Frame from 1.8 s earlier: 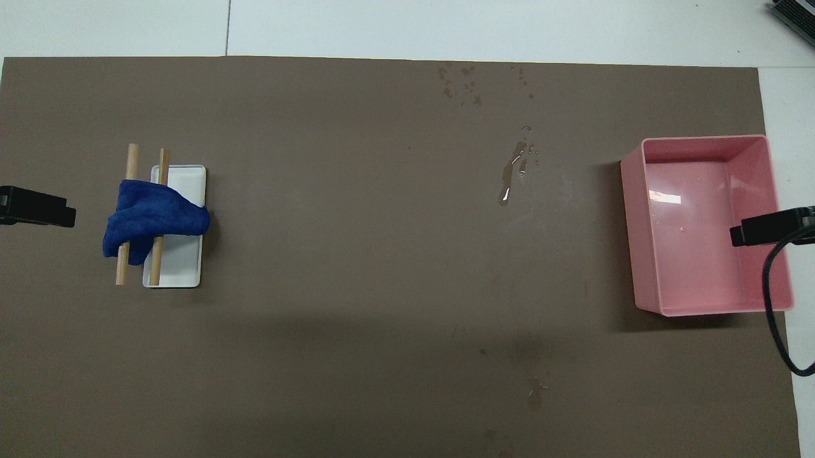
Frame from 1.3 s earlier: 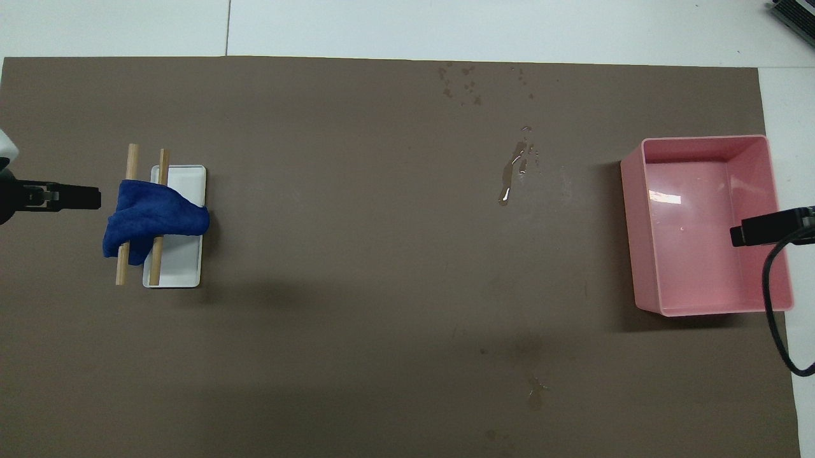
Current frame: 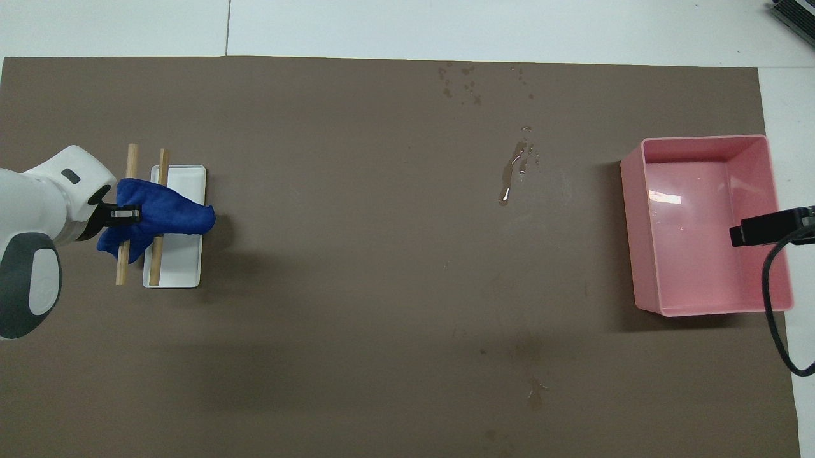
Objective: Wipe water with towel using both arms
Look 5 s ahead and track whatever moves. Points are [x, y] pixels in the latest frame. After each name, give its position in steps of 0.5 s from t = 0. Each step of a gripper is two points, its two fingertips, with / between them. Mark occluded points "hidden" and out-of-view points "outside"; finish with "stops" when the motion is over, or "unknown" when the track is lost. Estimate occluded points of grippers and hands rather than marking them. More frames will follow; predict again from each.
blue towel: [153, 216] [146, 215] [154, 220] [271, 223] [345, 228] [403, 241] [423, 256] [422, 258] [420, 258] [423, 258] [461, 242]
robot's left gripper: [132, 215]/[115, 216] [121, 215]/[113, 216] [120, 205]/[113, 210] [237, 198]/[236, 207] [321, 195]/[322, 205] [378, 221]/[379, 231] [406, 249]/[406, 259] [409, 253]/[409, 263] [409, 254]/[409, 264] [411, 254]/[411, 264] [414, 243]/[413, 283]
robot's right gripper: [812, 230]/[738, 237] [809, 230]/[735, 237] [790, 229]/[717, 240] [728, 220]/[665, 253] [583, 216]/[531, 268] [489, 230]/[444, 285] [462, 229]/[419, 284] [456, 225]/[415, 279] [441, 242]/[422, 267] [437, 249]/[429, 259] [485, 230]/[480, 237]

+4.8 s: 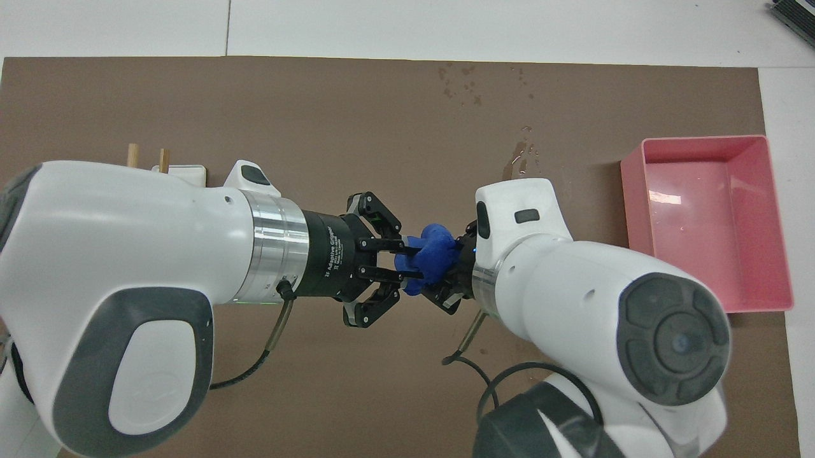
blue towel: [432, 257] [509, 217] [537, 191] [527, 172] [532, 137] [521, 137] [520, 137] [496, 145] [488, 152] [497, 168] [503, 178]
robot's left gripper: [416, 252]/[416, 272] [366, 200]/[363, 274] [261, 140]/[238, 205] [167, 157]/[110, 184] [99, 217]/[23, 215] [71, 211]/outside [84, 215]/[9, 213] [88, 234]/[16, 233] stops
robot's right gripper: [454, 244]/[449, 252] [539, 204]/[535, 212] [549, 177]/[545, 184] [555, 146]/[551, 152] [550, 125]/[546, 131] [538, 127]/[534, 133] [537, 127]/[534, 132] [511, 137]/[507, 142] [498, 150]/[494, 154] [511, 166]/[507, 170] [510, 189]/[505, 193]

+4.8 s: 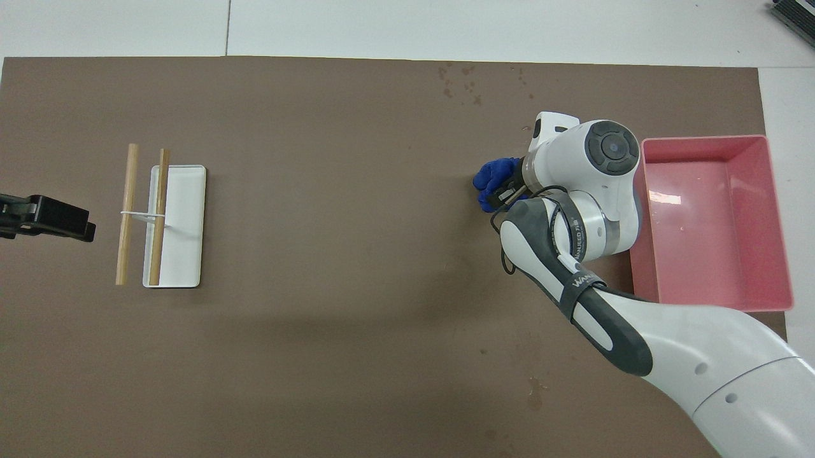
blue towel: [499, 182] [511, 172] [529, 155] [534, 141] [530, 136] [526, 145] [520, 161] [511, 178] [505, 195] [499, 208] [479, 225]
robot's right gripper: [511, 184]/[506, 187] [513, 181]/[509, 185] [555, 140]/[552, 145] [552, 128]/[549, 134] [546, 126]/[543, 132] [543, 139]/[539, 144] [528, 165]/[524, 168] [519, 181]/[514, 184] [515, 198]/[509, 201] [506, 212]/[501, 214] [490, 232]/[485, 233]

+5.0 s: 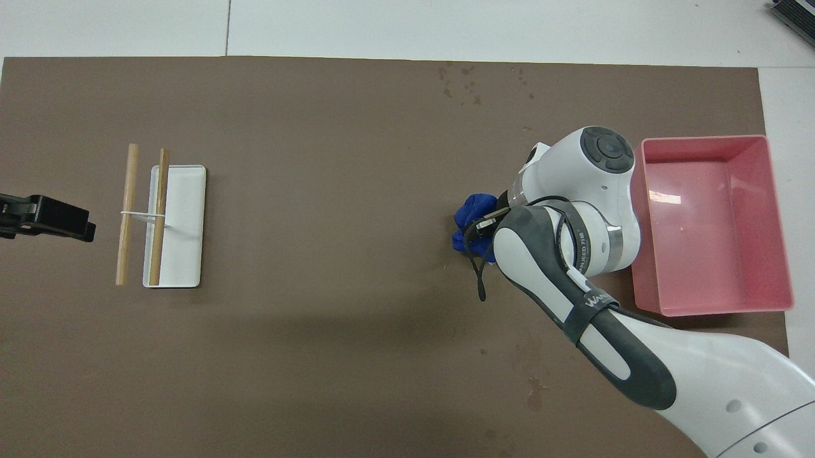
blue towel: [478, 226] [502, 198] [581, 185] [676, 182] [726, 179] [708, 201] [698, 209] [675, 204] stops
robot's right gripper: [490, 230]/[485, 232] [517, 204]/[511, 206] [582, 185]/[576, 189] [701, 185]/[695, 190] [749, 174]/[743, 180] [728, 197]/[723, 202] [718, 204]/[712, 211] [732, 189]/[702, 223] [718, 188]/[675, 221] [719, 205]/[664, 233] [743, 224]/[680, 249]

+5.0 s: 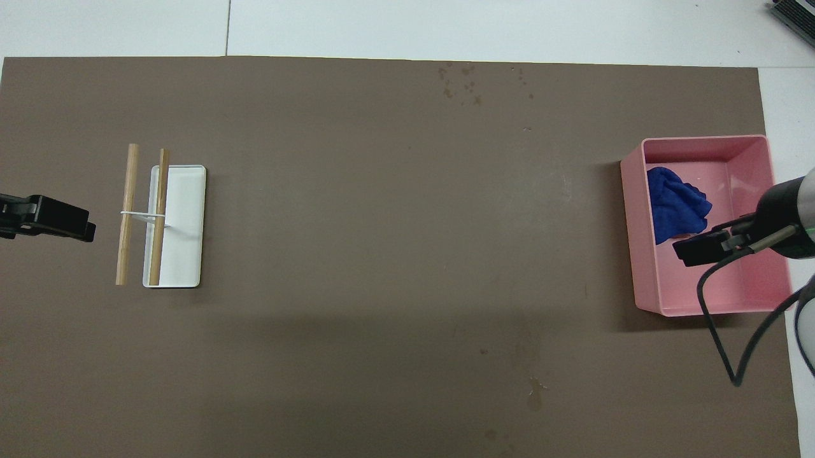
robot's right gripper: [744, 224]/[680, 249] [733, 216]/[670, 236] [718, 208]/[656, 226] [741, 210]/[678, 226] [770, 210]/[705, 222] [770, 208]/[705, 221] [785, 206]/[718, 217] [775, 205]/[709, 217] [770, 209]/[705, 221] [779, 212]/[712, 226] [776, 213]/[709, 226]

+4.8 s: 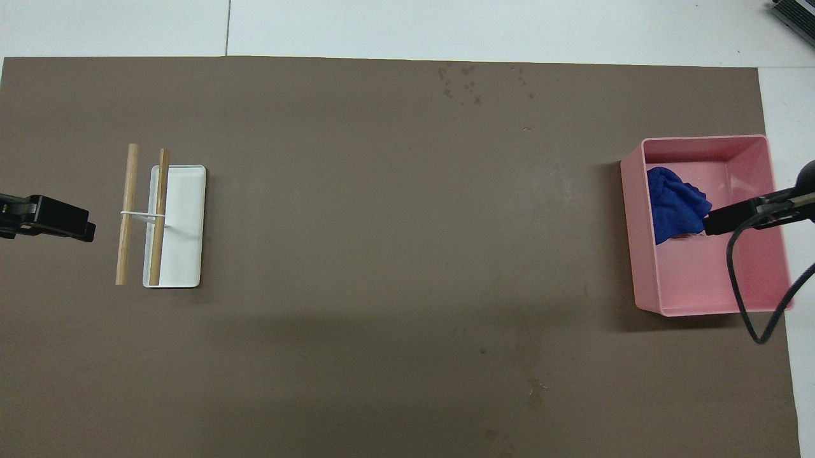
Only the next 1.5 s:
robot's left gripper: [87, 233]/[14, 231] [87, 233]/[14, 231] [86, 220]/[12, 218] [87, 198]/[13, 199]

